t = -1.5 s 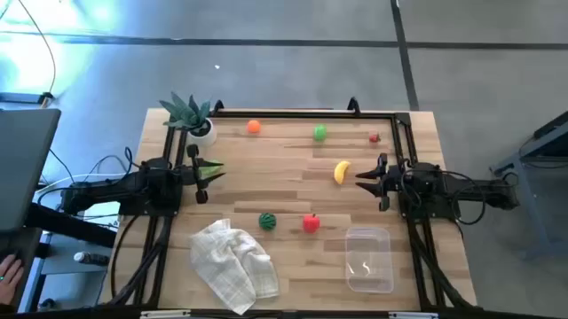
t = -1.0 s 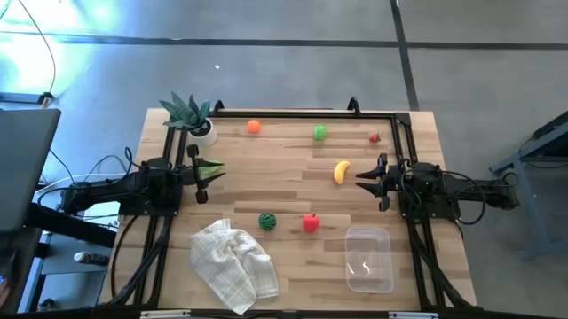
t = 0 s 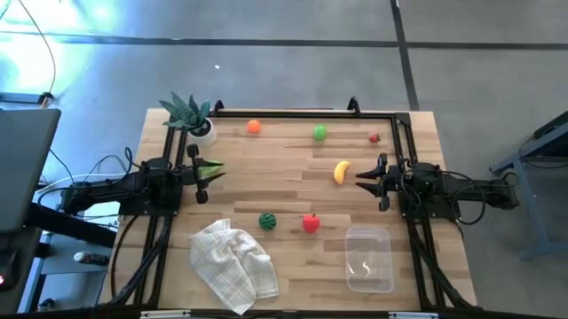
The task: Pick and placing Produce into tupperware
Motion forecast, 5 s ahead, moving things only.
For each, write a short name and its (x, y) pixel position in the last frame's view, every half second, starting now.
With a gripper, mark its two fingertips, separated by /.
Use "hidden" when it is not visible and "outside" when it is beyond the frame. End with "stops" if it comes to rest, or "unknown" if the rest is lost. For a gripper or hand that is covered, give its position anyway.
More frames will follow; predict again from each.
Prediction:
robot's left gripper: (225, 166)/(226, 174) (225, 166)/(226, 174) (224, 165)/(226, 173) (200, 148)/(200, 155) (196, 141)/(195, 146) (142, 133)/(143, 142) (202, 129)/(203, 138) (229, 150)/(228, 159) (234, 159)/(233, 167) stops
robot's right gripper: (355, 182)/(355, 176) (355, 182)/(355, 176) (355, 179)/(356, 173) (356, 178)/(356, 173) (371, 164)/(367, 162) (412, 152)/(406, 148) (413, 134)/(411, 129) (379, 151)/(381, 145) (371, 192)/(371, 187) (373, 223)/(372, 219) (371, 232)/(369, 226)

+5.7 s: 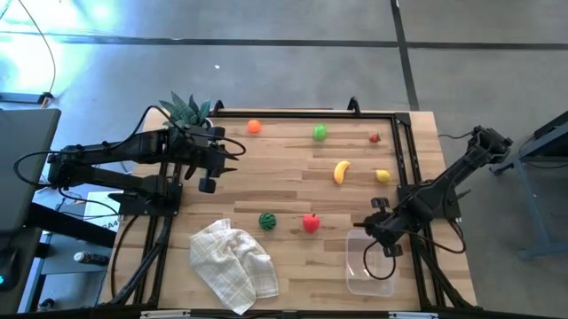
clear plastic container: (370, 262) (369, 257) (362, 239) (349, 216) (309, 205) (294, 200) (291, 198) (289, 196) (286, 194) (281, 188) (280, 188)
red toy apple: (311, 223) (311, 223) (311, 223) (311, 223) (305, 230) (296, 245) stops
striped toy watermelon: (267, 222) (267, 222) (267, 222) (267, 222) (266, 222) (262, 230) (260, 231) stops
robot's right gripper: (372, 236)/(371, 230) (367, 232)/(365, 226) (355, 211)/(354, 205) (331, 186)/(331, 180) (307, 179)/(307, 174) (298, 172)/(297, 166) (311, 183)/(311, 177) (327, 223)/(324, 217) (310, 212)/(309, 206) (305, 179)/(306, 174) (290, 190)/(289, 185)

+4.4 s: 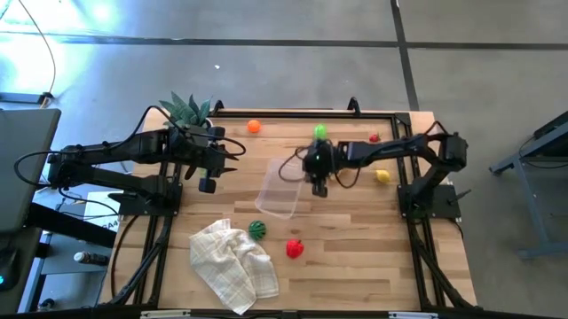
clear plastic container: (281, 188) (280, 188) (282, 189) (290, 191) (291, 194) (291, 195) (291, 194) (292, 193) stops
robot's right gripper: (305, 181)/(305, 176) (292, 186)/(291, 180) (292, 208)/(290, 202) (301, 207)/(300, 201) (298, 204)/(296, 198) (292, 176)/(292, 170) (293, 184)/(292, 178) (295, 176)/(295, 170) (297, 173)/(297, 168) (296, 173)/(297, 168) (292, 164)/(292, 158)

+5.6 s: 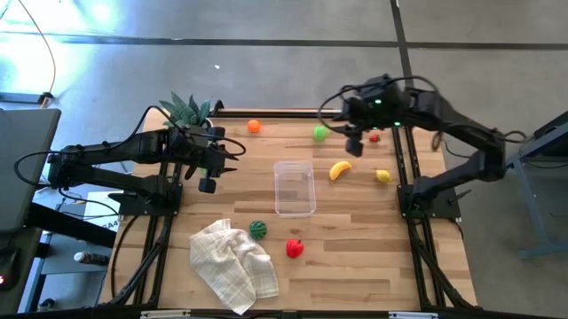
robot's right gripper: (332, 129)/(333, 122) (361, 147)/(362, 140) (373, 155)/(375, 149) (382, 168)/(386, 164) (381, 172)/(386, 167) (381, 173)/(389, 166) (381, 177)/(389, 170) (379, 178)/(389, 173) stops

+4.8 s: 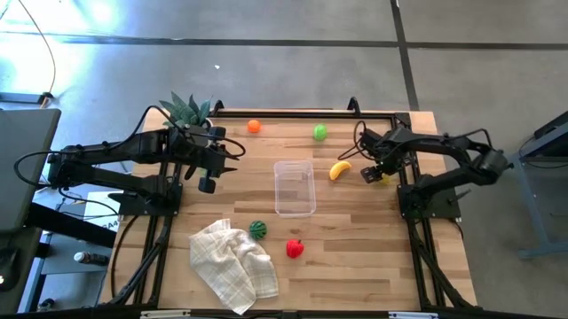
yellow toy pear: (382, 177) (382, 177) (382, 177) (381, 176) hidden (332, 118) (305, 140) (292, 175) hidden hidden hidden
robot's right gripper: (376, 180)/(386, 175) (375, 179)/(385, 175) (376, 179)/(385, 175) (374, 178)/(383, 174) (358, 164)/(366, 161) (333, 128)/(337, 122) (300, 148)/(302, 138) (292, 184)/(294, 174) stops

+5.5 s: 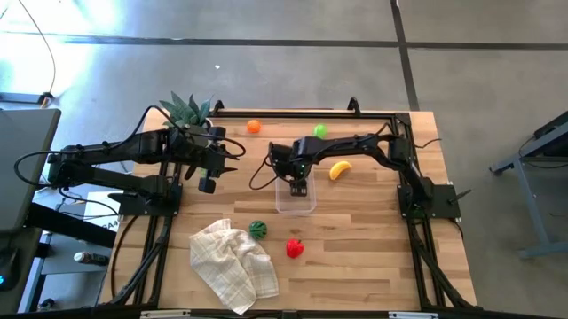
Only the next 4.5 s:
robot's right gripper: (295, 184)/(295, 174) (296, 185)/(297, 173) (297, 185)/(297, 173) (298, 179)/(299, 166) (316, 165)/(316, 152) (343, 153)/(344, 139) (343, 163)/(340, 153) (342, 168)/(339, 159) (340, 169)/(335, 158) (339, 174)/(334, 163)

